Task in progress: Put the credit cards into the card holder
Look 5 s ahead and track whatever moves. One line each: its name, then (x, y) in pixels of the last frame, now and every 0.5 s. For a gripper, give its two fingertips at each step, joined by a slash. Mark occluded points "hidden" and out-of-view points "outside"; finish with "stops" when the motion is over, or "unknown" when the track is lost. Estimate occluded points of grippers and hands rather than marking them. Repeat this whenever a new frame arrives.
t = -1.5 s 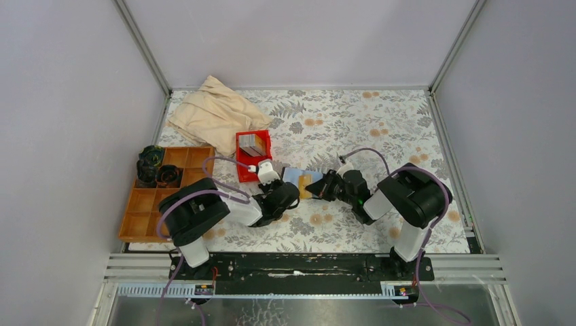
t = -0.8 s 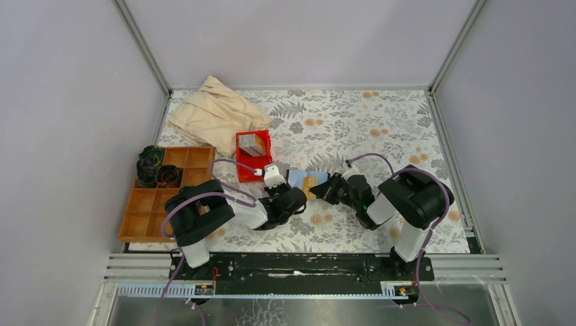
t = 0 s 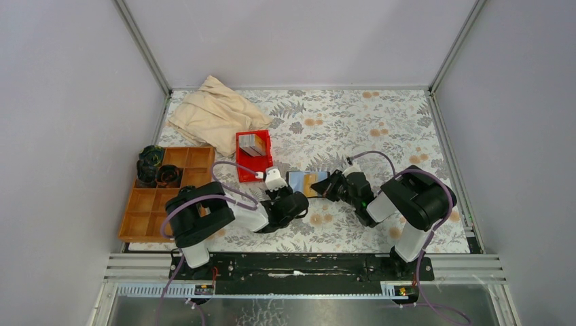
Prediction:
robot's right gripper: (312, 185)/(312, 185) (312, 183)/(312, 183) (310, 182)/(310, 182) (311, 181)/(311, 181) (312, 180)/(312, 180) (310, 179)/(310, 179) (311, 182)/(311, 182) (311, 184)/(311, 184) (308, 184)/(308, 184) (297, 184)/(306, 185) (302, 187)/(315, 188)

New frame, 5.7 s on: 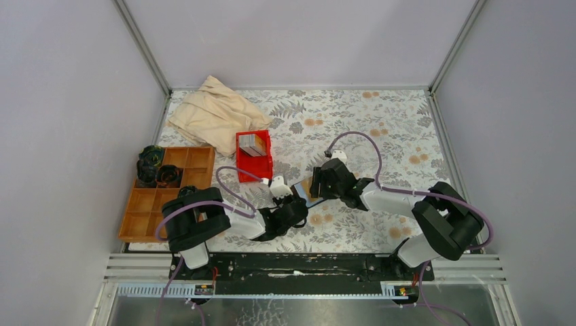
black card holder with blue sleeves: (314, 190) (314, 190) (314, 190) (312, 192) (308, 196) (302, 200) (301, 201) (300, 202) stops
gold credit card: (309, 188) (311, 189) (311, 189) (309, 192) (303, 198) (294, 202) hidden hidden hidden (290, 208) (290, 209)
robot's left gripper: (303, 204)/(303, 204) (303, 204)/(303, 204) (303, 204)/(303, 204) (303, 207)/(303, 207) (300, 210)/(300, 210) (285, 213)/(292, 211) (273, 216)/(281, 214) (273, 214)/(275, 213) (282, 210)/(282, 210) (279, 213)/(279, 213) (272, 217)/(272, 217)
robot's right gripper: (311, 190)/(326, 189) (320, 181)/(322, 181) (321, 181)/(321, 181) (319, 185)/(319, 185) (313, 187)/(313, 187) (308, 186)/(308, 186) (307, 185)/(307, 185) (304, 190)/(304, 190) (300, 195)/(300, 195) stops

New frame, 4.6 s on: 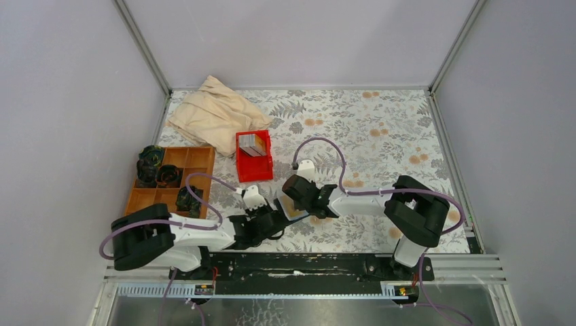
robot's left gripper: (277, 214)/(277, 214) (272, 217)/(272, 217) (276, 216)/(276, 216) (280, 214)/(280, 214) (279, 215)/(279, 215) (252, 212)/(266, 207) (229, 197)/(248, 187) (224, 198)/(243, 187) stops
robot's right gripper: (299, 198)/(299, 198) (299, 199)/(299, 199) (300, 200)/(300, 200) (300, 202)/(300, 202) (300, 200)/(301, 200) (281, 167)/(292, 163) (253, 148)/(264, 142) (251, 146)/(263, 141) (248, 142)/(259, 139) (249, 140)/(257, 138) (252, 140)/(254, 139)

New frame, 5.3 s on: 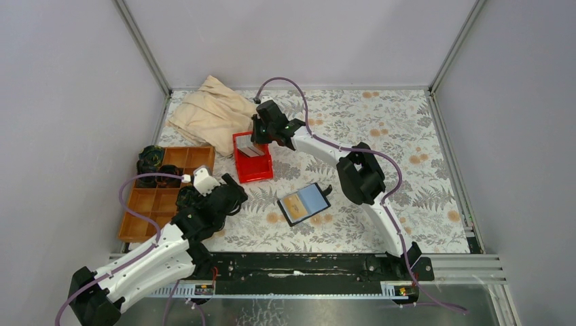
gold credit card with black stripe: hidden hidden hidden (256, 144) (261, 146) (276, 155) (288, 176) (298, 198) (305, 215) (305, 221) (307, 220)
robot's left gripper: (224, 199)/(242, 188) (224, 198)/(242, 187) (225, 198)/(242, 187) (226, 197)/(243, 187) (229, 190)/(246, 180) (237, 176)/(256, 169) (275, 181)/(289, 188) (292, 198)/(300, 210) (300, 202)/(306, 214) (305, 209)/(308, 219) (308, 217)/(308, 218)
robot's right gripper: (252, 140)/(252, 140) (251, 143)/(251, 143) (253, 144)/(253, 144) (261, 144)/(261, 144) (264, 140)/(264, 140) (277, 149)/(277, 149) (311, 180)/(311, 180) (314, 199)/(314, 199) (311, 207)/(311, 207) (309, 212)/(309, 212) (312, 208)/(312, 208)

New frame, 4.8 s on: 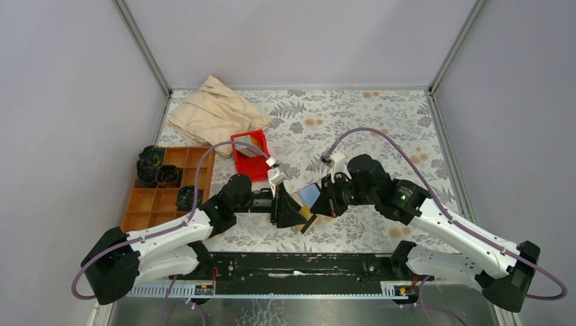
gold credit card with black stripe: (306, 220) (304, 216) (294, 203) (290, 203) (292, 206) (294, 206) (295, 206) (297, 206) (298, 206) stops
robot's left gripper: (306, 212)/(308, 221) (309, 218)/(309, 218) (298, 202)/(298, 202) (288, 203)/(288, 203) (295, 208)/(295, 208) (296, 206)/(296, 206) (297, 204)/(297, 204) (298, 206)/(298, 206) (300, 204)/(300, 204) stops
robot's right gripper: (311, 209)/(311, 209) (313, 206)/(314, 206) (317, 198)/(324, 194) (322, 191)/(322, 191) stops

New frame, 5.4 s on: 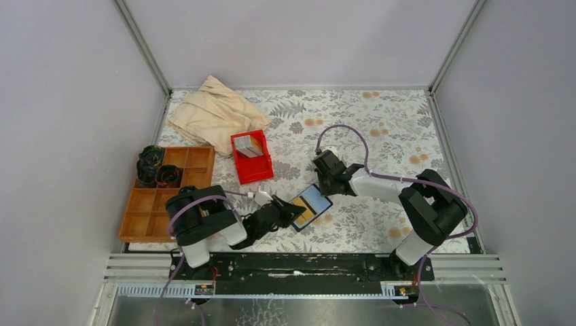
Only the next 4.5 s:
robot's left gripper: (305, 207)/(305, 207) (308, 206)/(308, 206) (310, 207)/(313, 203) (305, 211)/(313, 204) (304, 215)/(320, 205) (294, 218)/(314, 213) (297, 212)/(301, 212) (298, 216)/(298, 216) (304, 215)/(304, 215) (302, 213)/(302, 213)

